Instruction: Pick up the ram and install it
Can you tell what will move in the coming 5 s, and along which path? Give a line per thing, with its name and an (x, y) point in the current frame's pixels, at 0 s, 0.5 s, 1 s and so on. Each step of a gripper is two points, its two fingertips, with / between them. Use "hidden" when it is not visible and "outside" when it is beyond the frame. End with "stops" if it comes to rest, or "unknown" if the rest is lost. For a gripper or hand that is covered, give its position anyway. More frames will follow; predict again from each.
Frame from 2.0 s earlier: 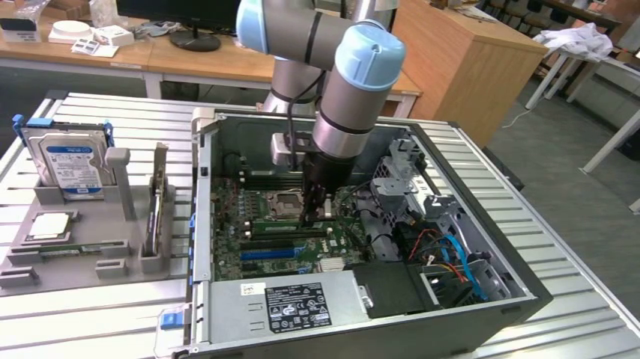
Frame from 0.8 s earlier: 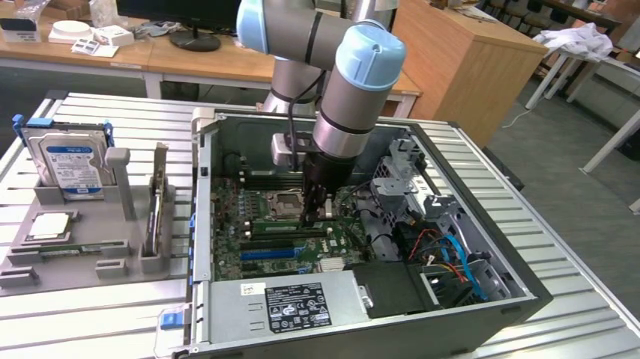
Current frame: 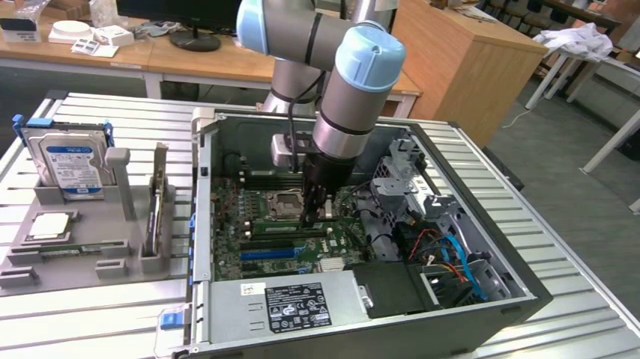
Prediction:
black robot gripper: (306, 226)/(306, 222) (306, 227)/(306, 223) (306, 228)/(306, 224) (306, 228)/(306, 224) (306, 230)/(306, 223) (307, 231)/(305, 221) (308, 229)/(306, 218) (309, 223)/(307, 212) (311, 215)/(309, 204) (314, 207)/(311, 196) (316, 198)/(313, 187)

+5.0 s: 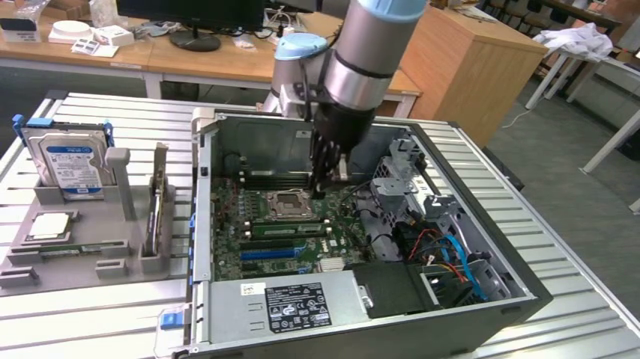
black robot gripper: (316, 198)/(313, 187) (319, 191)/(315, 180) (321, 183)/(317, 173) (323, 175)/(320, 165) (325, 171)/(321, 161) (326, 169)/(322, 159) (326, 167)/(323, 158) (327, 167)/(324, 159) (327, 167)/(325, 161) stops

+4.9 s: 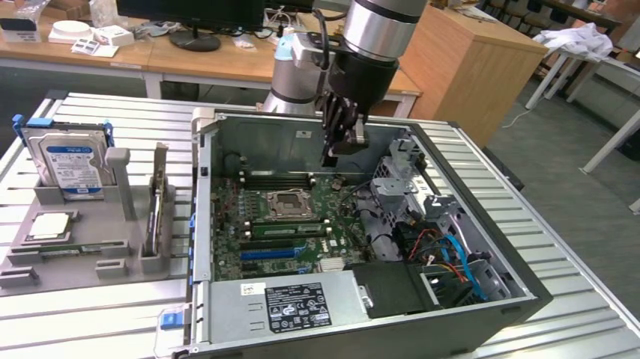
black robot gripper: (328, 167)/(327, 163) (334, 167)/(333, 163) (340, 167)/(339, 163) (344, 168)/(343, 164) (344, 168)/(343, 164) (343, 170)/(342, 166) (342, 174)/(341, 170) (340, 178)/(339, 174) (339, 182)/(338, 178) (338, 186)/(337, 182) (336, 190)/(335, 186)

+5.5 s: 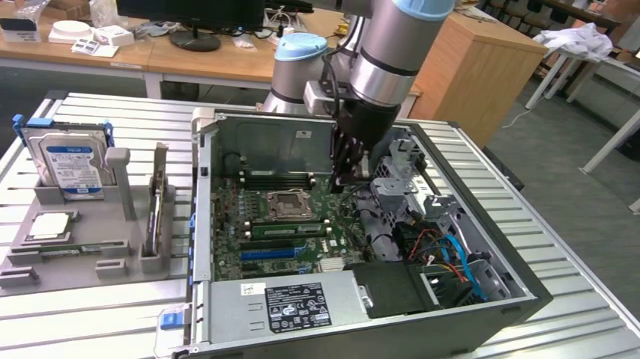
black robot gripper: (335, 193)/(334, 189) (333, 197)/(332, 193) (332, 201)/(331, 197) (330, 205)/(329, 201) (329, 208)/(328, 204) (328, 212)/(327, 208) (327, 215)/(326, 211) stops

